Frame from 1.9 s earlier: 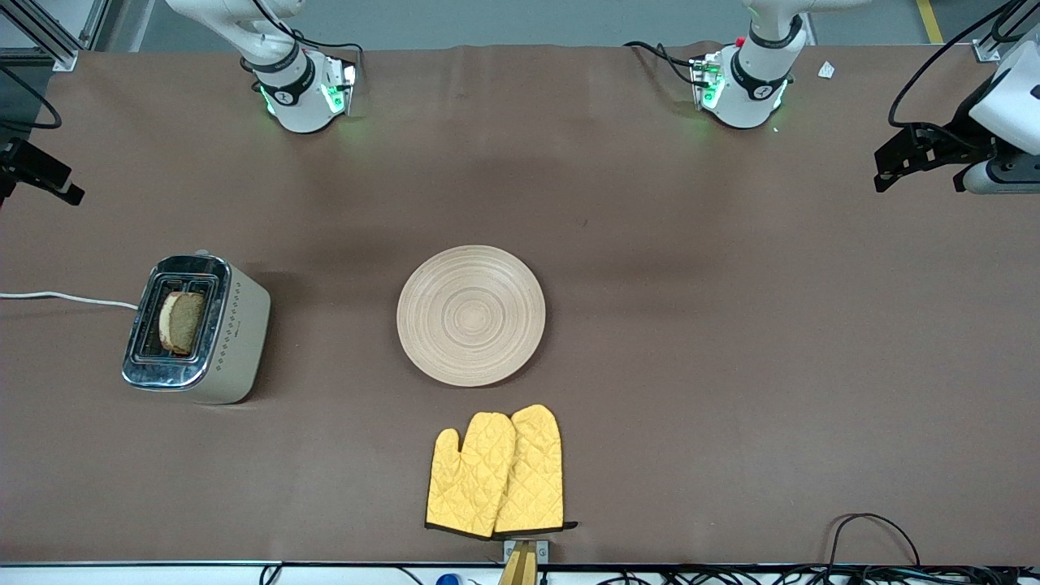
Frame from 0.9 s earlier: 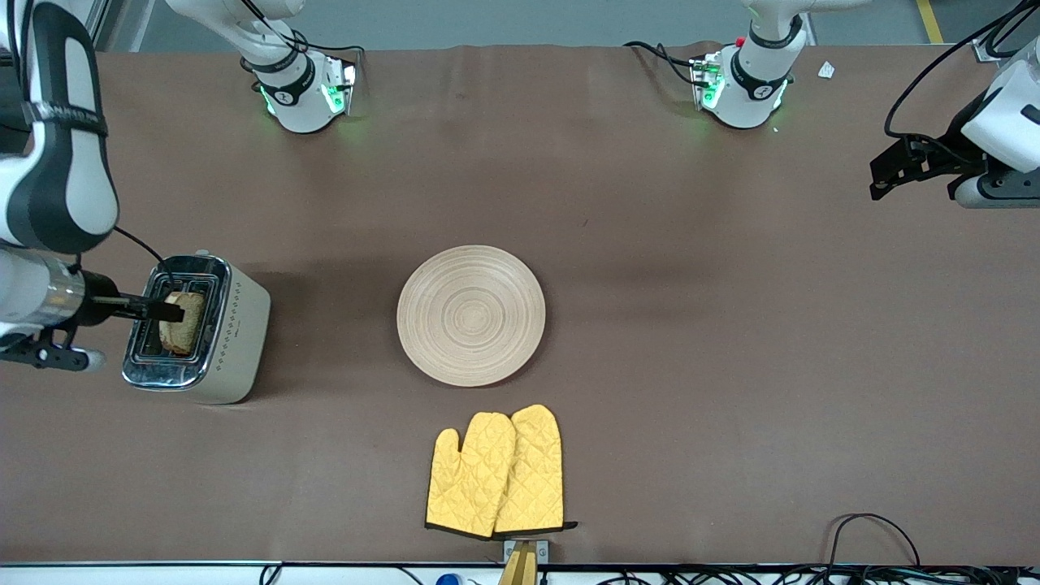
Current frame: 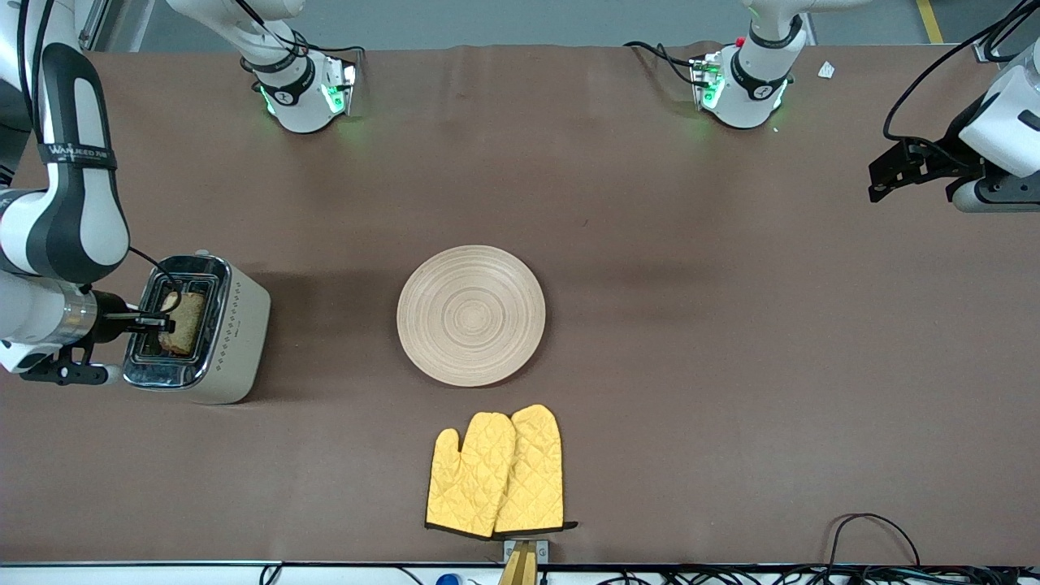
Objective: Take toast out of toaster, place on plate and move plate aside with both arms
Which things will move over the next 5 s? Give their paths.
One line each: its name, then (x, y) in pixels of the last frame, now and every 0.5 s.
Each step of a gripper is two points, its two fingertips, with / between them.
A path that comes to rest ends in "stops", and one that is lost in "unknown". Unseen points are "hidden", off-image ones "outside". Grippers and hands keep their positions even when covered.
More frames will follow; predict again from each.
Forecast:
slice of toast: (185, 322) (215, 307) (307, 307) (406, 317) (453, 321) (448, 318) (438, 313) stops
robot's left gripper: (874, 196)/(945, 196) (873, 198)/(944, 197) (873, 198)/(944, 198) (872, 202)/(942, 202) (875, 203)/(945, 202) (873, 207)/(942, 206) (870, 216)/(939, 215) (807, 269)/(863, 271) (725, 302)/(769, 313) (652, 326)/(685, 341) (591, 334)/(611, 345)
robot's right gripper: (164, 326)/(170, 326) (167, 308)/(170, 307) (277, 297)/(281, 297) (408, 306)/(411, 306) (439, 306)/(452, 308) (417, 304)/(463, 314) (371, 321)/(420, 334) (244, 326)/(298, 334) (147, 285)/(201, 292) (84, 245)/(141, 250) (49, 212)/(112, 216)

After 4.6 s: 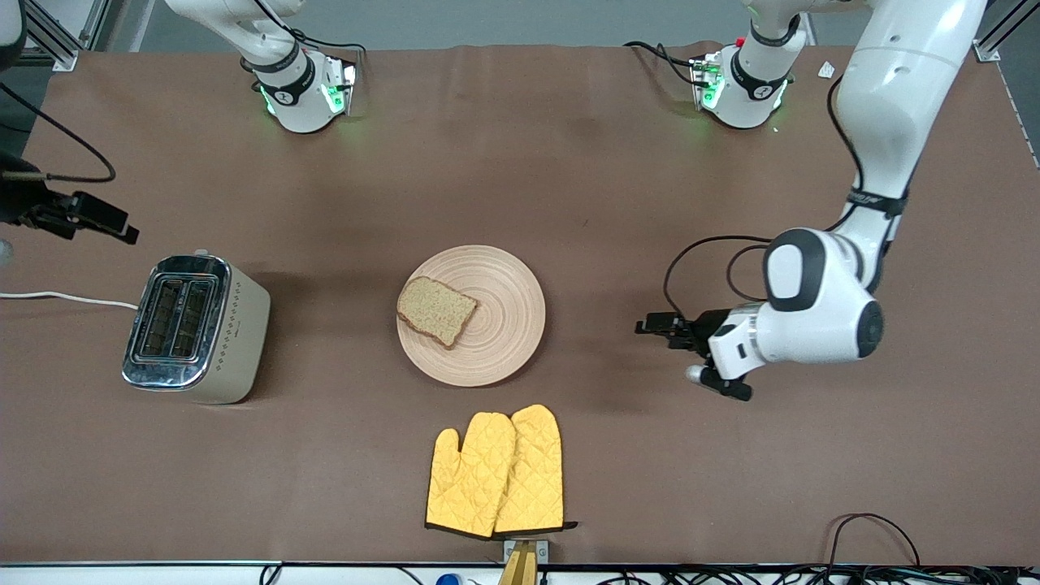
slice of toast: (437, 310) (437, 310) (437, 310) (437, 310) (437, 310) (436, 320) (459, 347) (558, 362) (652, 372) (705, 373) (721, 369)
round wooden plate: (471, 315) (471, 315) (471, 315) (471, 315) (471, 315) (470, 324) (498, 348) (599, 362) (696, 370) (749, 368) (760, 364)
robot's left gripper: (636, 329)/(667, 343) (581, 333)/(599, 344) (535, 320)/(549, 328) (535, 320)/(545, 325) (532, 320)/(536, 322) (531, 325)/(533, 326) (559, 349)/(561, 350) (684, 360)/(685, 361) (772, 370)/(773, 371) (822, 357)/(823, 358) (823, 349)/(825, 352)
robot's right gripper: (76, 234)/(134, 238) (44, 210)/(107, 214) (32, 215)/(99, 220) stops

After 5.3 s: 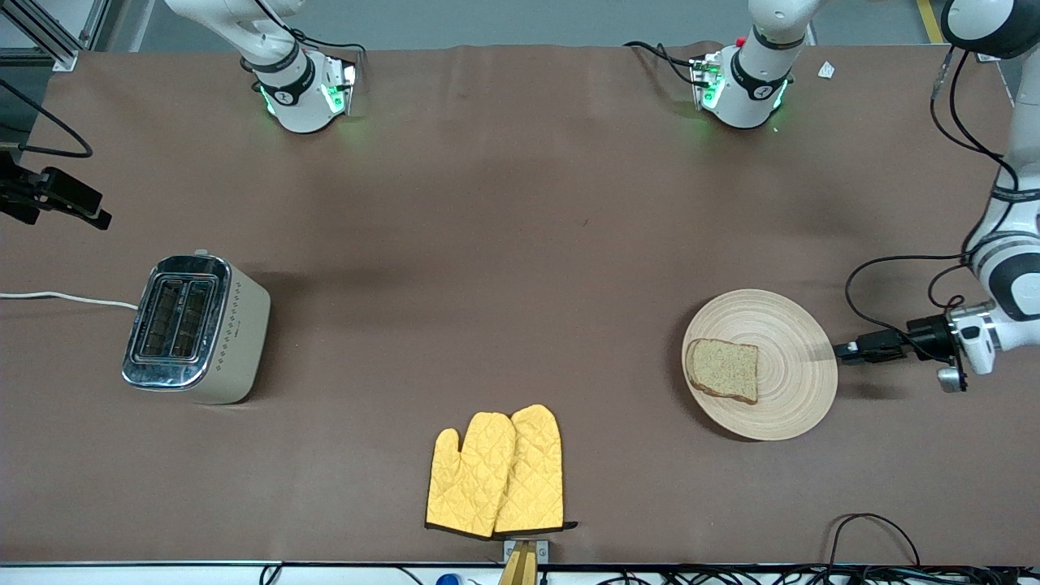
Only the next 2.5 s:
robot's left gripper: (836, 353)/(843, 359) (888, 357)/(906, 361) (894, 338)/(935, 340) (864, 282)/(925, 283) (874, 228)/(944, 228) (864, 183)/(934, 182)

